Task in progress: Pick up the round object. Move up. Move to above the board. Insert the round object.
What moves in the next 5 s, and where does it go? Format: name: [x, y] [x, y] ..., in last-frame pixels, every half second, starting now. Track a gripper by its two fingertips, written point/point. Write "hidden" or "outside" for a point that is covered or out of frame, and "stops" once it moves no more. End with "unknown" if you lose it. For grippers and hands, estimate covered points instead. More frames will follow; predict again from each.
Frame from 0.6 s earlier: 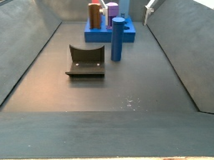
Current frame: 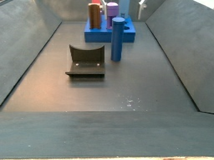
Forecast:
dark blue cylinder: [117, 39] [117, 39] [117, 39] [117, 39] [117, 39] [117, 39] [116, 39] [116, 38] [116, 38] [117, 38] [119, 35]
gripper: [107, 19]/[134, 19] [106, 28]/[131, 29] [107, 29]/[131, 29] [112, 27]/[123, 27] [112, 24]/[123, 25] [111, 28]/[122, 29] stops

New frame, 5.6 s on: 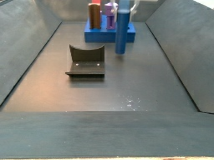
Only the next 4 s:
dark blue cylinder: [122, 32] [127, 16] [126, 0] hidden hidden [113, 0] [112, 3] [113, 5] [113, 8]
gripper: [118, 19]/[129, 19] outside outside outside outside outside outside outside outside

